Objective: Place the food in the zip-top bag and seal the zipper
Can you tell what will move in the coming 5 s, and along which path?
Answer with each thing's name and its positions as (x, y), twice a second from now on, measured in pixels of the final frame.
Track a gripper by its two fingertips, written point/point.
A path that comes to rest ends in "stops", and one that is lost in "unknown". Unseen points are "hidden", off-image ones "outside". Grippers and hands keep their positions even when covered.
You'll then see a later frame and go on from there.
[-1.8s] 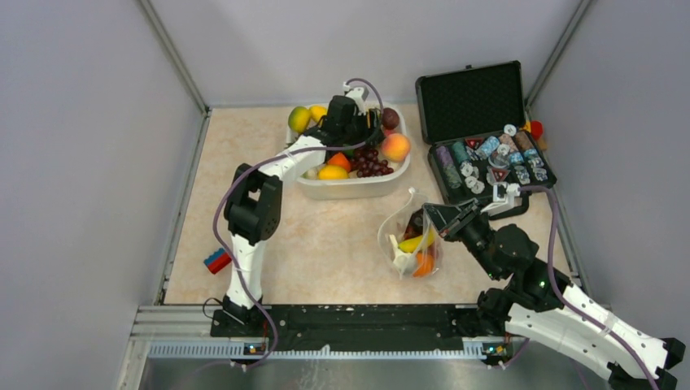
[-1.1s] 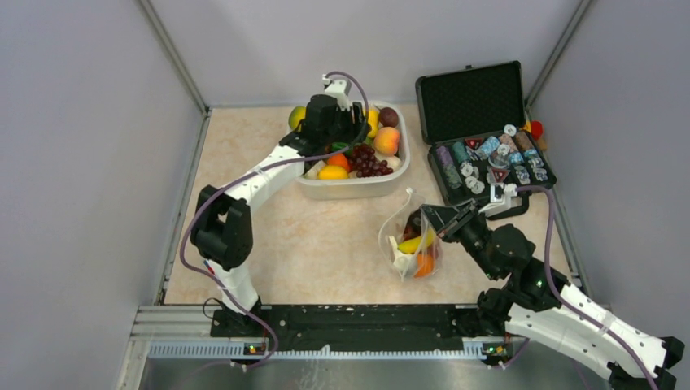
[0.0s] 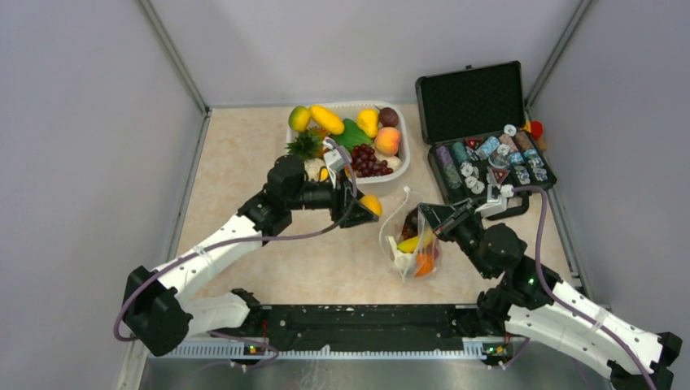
round yellow-orange fruit: (369, 206) (397, 229) (403, 225) hidden hidden (422, 233) stops
robot's left gripper: (373, 204)/(378, 217) (398, 227)/(403, 243) (396, 214)/(408, 232) (403, 214)/(414, 234) (395, 223)/(404, 243) (401, 235)/(406, 251) (411, 220)/(419, 236) (413, 217)/(424, 232) (404, 199)/(420, 225) (354, 163)/(380, 181) (351, 140)/(378, 148)

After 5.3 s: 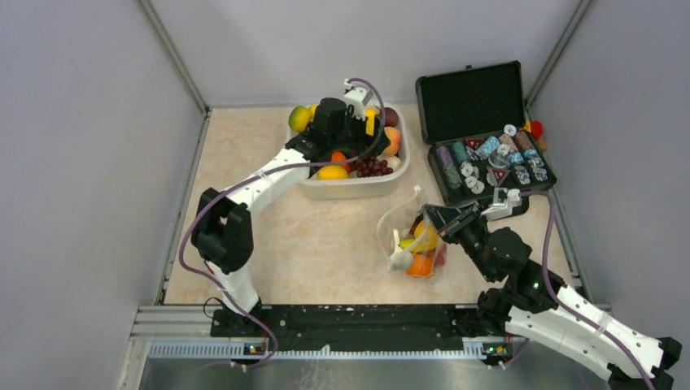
peach: (387, 141) (389, 142) (391, 140) (386, 137) (368, 139) (366, 177) (380, 218) (395, 227) (399, 247) (400, 253) (399, 253)
robot's left gripper: (364, 132)/(389, 142) (375, 125)/(397, 136) (380, 135)/(401, 146) (377, 140)/(395, 150) (365, 137)/(384, 148) (360, 173)/(373, 187) (381, 217)/(386, 235) (391, 220)/(401, 234) (392, 218)/(404, 239) (366, 201)/(386, 221) (373, 230)/(384, 238)

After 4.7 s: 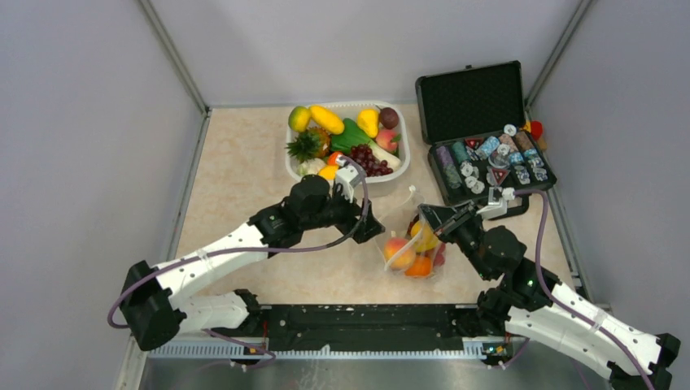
clear zip-top bag: (412, 237) (412, 237) (410, 235) (399, 232) (382, 238) (378, 235) stops
round yellow-orange fruit: (424, 234) (424, 234) (423, 234) (411, 233) (394, 246) stops
peach: (400, 253) (399, 253) (394, 250) (381, 245) (359, 237) (354, 233) stops
robot's left gripper: (366, 213)/(384, 229) (374, 231)/(384, 239) (383, 232)/(383, 232) (377, 220)/(377, 220) (370, 212)/(370, 212) (366, 203)/(366, 203) (367, 199)/(367, 199) stops
robot's right gripper: (420, 205)/(420, 205) (420, 205)/(420, 205) (420, 204)/(420, 204) (413, 187)/(431, 182) (453, 165)/(470, 165) (437, 191)/(449, 186) (424, 206)/(435, 193) (431, 200)/(444, 189) (429, 208)/(438, 197) (437, 197)/(446, 194) (447, 195)/(455, 198)

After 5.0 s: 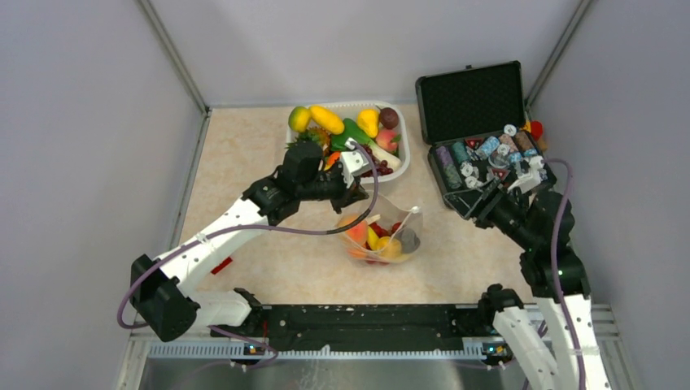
robot's left gripper: (368, 195)/(368, 195) (363, 190)/(363, 190) (362, 189)/(362, 189) (362, 189)/(362, 189) (344, 151)/(367, 175) (298, 105)/(330, 113) (298, 117)/(326, 124) (320, 119)/(344, 118) (343, 131)/(365, 137) (352, 152)/(369, 161) (358, 154)/(358, 154)
robot's right gripper: (445, 194)/(453, 197) (426, 196)/(440, 201) (387, 208)/(401, 213) (395, 205)/(395, 205) stops

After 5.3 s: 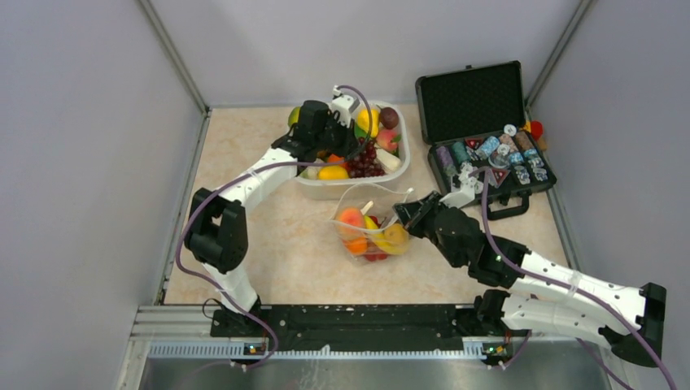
bunch of dark red grapes: (364, 159) (367, 161) (367, 162) (365, 161) (355, 160) (342, 157) (339, 161) (348, 188) (363, 200) (368, 211) (371, 220)
robot's left gripper: (358, 144)/(359, 145) (364, 151)/(364, 151) (361, 142)/(377, 151) (371, 150)/(373, 151) (358, 138)/(358, 138) (348, 127)/(348, 127) (343, 128)/(343, 128) (360, 154)/(360, 154) (372, 172)/(372, 172) (382, 188)/(382, 188) (387, 198)/(387, 198)

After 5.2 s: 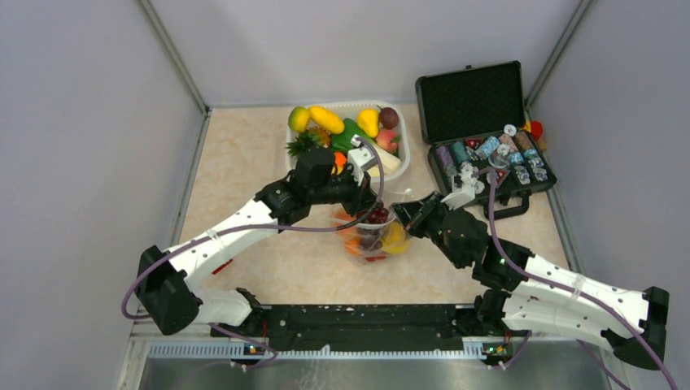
robot's left gripper: (381, 201)/(381, 201) (392, 210)/(392, 211) (373, 182)/(391, 210) (337, 193)/(357, 224) (321, 191)/(338, 220) (331, 202)/(343, 231) (340, 215)/(340, 216) (339, 212)/(339, 212) stops
robot's right gripper: (393, 204)/(393, 204) (393, 204)/(393, 204) (395, 204)/(395, 204) (395, 204)/(395, 204) (395, 204)/(395, 204) (394, 204)/(394, 204) (396, 204)/(396, 204) (394, 200)/(408, 202) (446, 168)/(461, 166) (442, 186)/(454, 181) (432, 205)/(442, 192)

